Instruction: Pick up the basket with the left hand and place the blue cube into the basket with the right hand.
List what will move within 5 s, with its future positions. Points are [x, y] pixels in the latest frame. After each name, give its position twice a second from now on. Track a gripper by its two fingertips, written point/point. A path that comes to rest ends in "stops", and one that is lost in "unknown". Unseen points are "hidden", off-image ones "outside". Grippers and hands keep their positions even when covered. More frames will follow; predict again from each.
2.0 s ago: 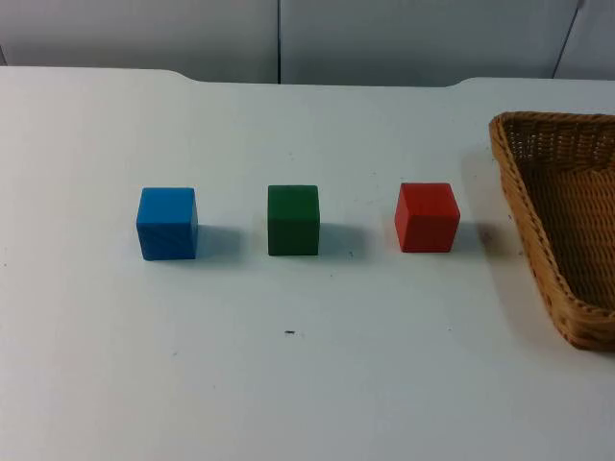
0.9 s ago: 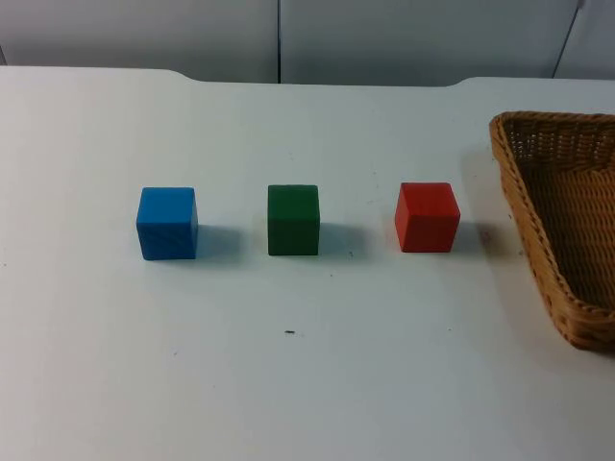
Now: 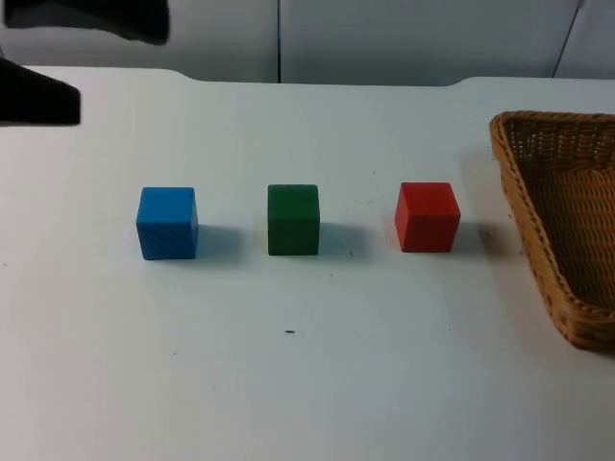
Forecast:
wicker basket: [573, 225] [573, 225] [573, 225] [573, 225] [573, 225] [573, 225] [576, 227] [593, 232] [605, 157] [523, 109] [326, 106]
robot's left gripper: [93, 101]/[164, 39] [324, 144]/[416, 109] [409, 269]/[500, 259] [488, 260]/[586, 248] [519, 284]/outside [526, 287]/outside [561, 297]/outside [583, 284]/[596, 281] [596, 198]/[609, 194] [444, 200]/[457, 195] [200, 120]/[212, 113]

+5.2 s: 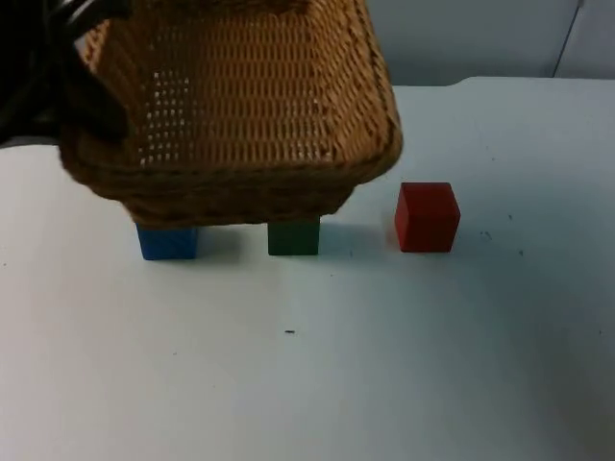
wicker basket: [233, 104] [157, 134] [82, 165] [67, 184] [53, 202] [43, 204] [34, 203] [30, 201] [32, 198] [34, 194] [35, 193]
robot's left gripper: [98, 126]/[110, 119] outside outside outside outside outside outside outside stops
robot's right gripper: outside outside [491, 19]/[575, 6] [354, 66]/[433, 33] [270, 125]/[340, 81] [240, 148]/[302, 101] [195, 183]/[249, 136] [166, 205]/[216, 156] [153, 235]/[196, 184] [158, 250]/[197, 196] [150, 243]/[188, 188]

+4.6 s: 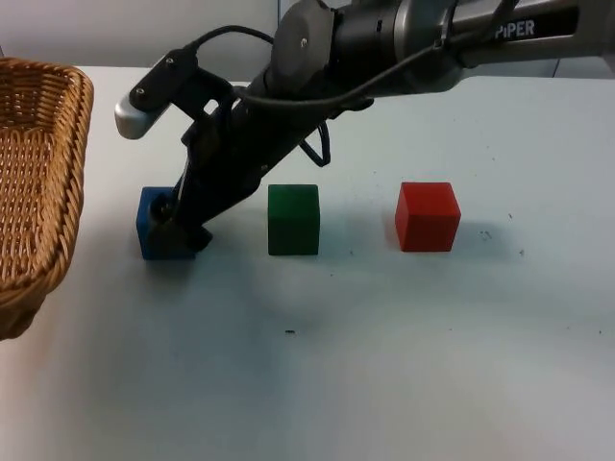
wicker basket: [35, 193] [35, 193] [35, 193] [35, 193] [35, 186] [41, 186] [47, 187] [52, 193] stops
blue cube: [167, 224] [167, 224] [167, 224] [168, 219] [177, 159] hidden hidden hidden [2, 152] [8, 166] [17, 178]
robot's right gripper: [155, 244]/[195, 190] [151, 246]/[189, 192] [154, 255]/[187, 205] [160, 244]/[185, 212] [171, 170]/[202, 142] outside outside outside/[8, 75] outside/[14, 119] outside/[14, 118] outside/[32, 158]

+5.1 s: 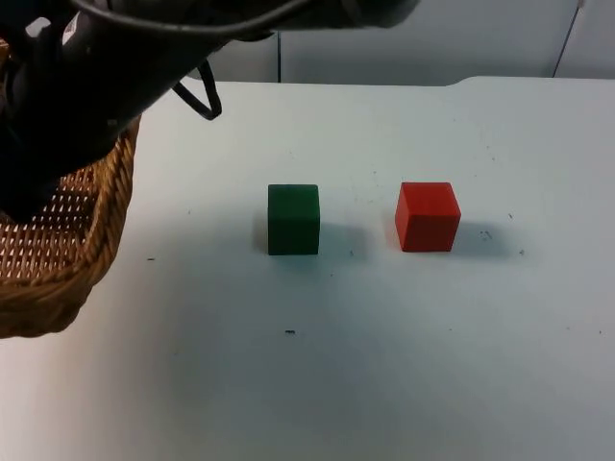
wicker basket: [52, 189] [53, 188] [50, 186] [50, 203] [51, 222] [48, 224] [54, 224] stops
blue cube: [18, 180] [21, 174] [23, 173] [29, 191] [33, 212] [31, 217] [37, 215] stops
robot's right gripper: outside/[32, 154] outside/[41, 43] outside outside outside outside outside outside outside outside [523, 45]/outside

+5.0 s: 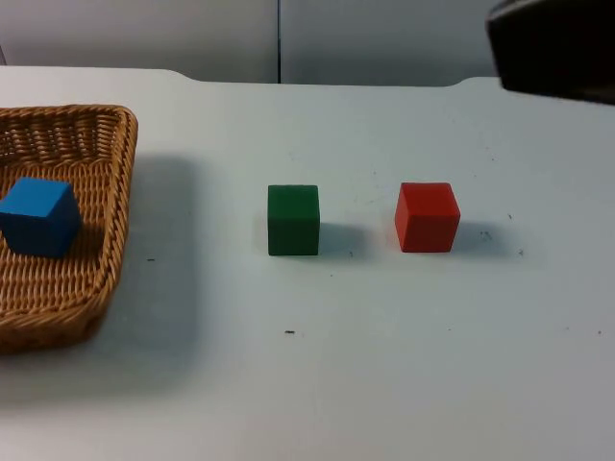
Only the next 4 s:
robot's right gripper: [523, 45]/outside outside outside stops

